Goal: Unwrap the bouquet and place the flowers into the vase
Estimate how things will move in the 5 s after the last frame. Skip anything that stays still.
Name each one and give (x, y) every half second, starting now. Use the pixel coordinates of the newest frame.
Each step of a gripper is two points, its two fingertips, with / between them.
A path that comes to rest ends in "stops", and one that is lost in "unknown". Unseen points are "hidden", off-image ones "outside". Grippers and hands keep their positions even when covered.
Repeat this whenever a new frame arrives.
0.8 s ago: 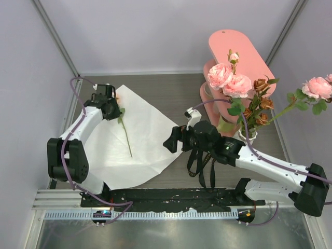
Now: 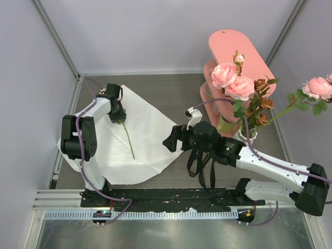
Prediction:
peach rose stem: (123, 122) (123, 122) (121, 121) (123, 97) (139, 83) (161, 77) (166, 80) (166, 81) (167, 83) (168, 85) (170, 88)
pink rose stem: (235, 91) (233, 90) (233, 90) (233, 91) (234, 92) (253, 97) (252, 98) (261, 103) (246, 98) (232, 93) (232, 94)
robot's left gripper: (119, 122)/(123, 121) (119, 123)/(124, 121) (120, 120)/(121, 120) (126, 104)/(126, 104) (144, 95)/(144, 95) (161, 101)/(161, 101) (165, 108)/(165, 108) (165, 109)/(165, 109) (166, 110)/(166, 110) (167, 111)/(167, 112) (168, 115)/(168, 115)
robot's right gripper: (164, 142)/(179, 138) (168, 145)/(183, 140) (169, 145)/(183, 140) (163, 141)/(179, 138) (158, 134)/(172, 130) (163, 129)/(174, 124) (162, 133)/(171, 126) (168, 146)/(177, 134) (166, 161)/(174, 151) (167, 169)/(172, 158) (164, 153)/(172, 140)

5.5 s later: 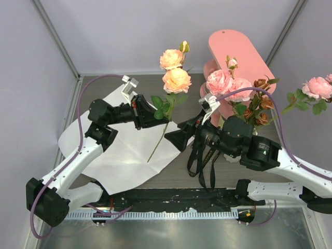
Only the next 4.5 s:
peach rose stem: (171, 92) (176, 99) (178, 101) (225, 95) (277, 88) (285, 87) (280, 89) (272, 97) (262, 106) (256, 113)
robot's left gripper: (168, 119)/(168, 119) (171, 126)/(171, 126) (172, 126)/(172, 130) (171, 123)/(170, 136) (172, 122)/(172, 135) stops
robot's right gripper: (166, 134)/(178, 124) (172, 121)/(178, 117) (174, 120)/(175, 120) (218, 113)/(219, 113) (271, 108)/(272, 108) (294, 100)/(295, 100) (275, 102)/(276, 102) (258, 117)/(259, 117) (248, 120)/(267, 119) (249, 120)/(268, 116)

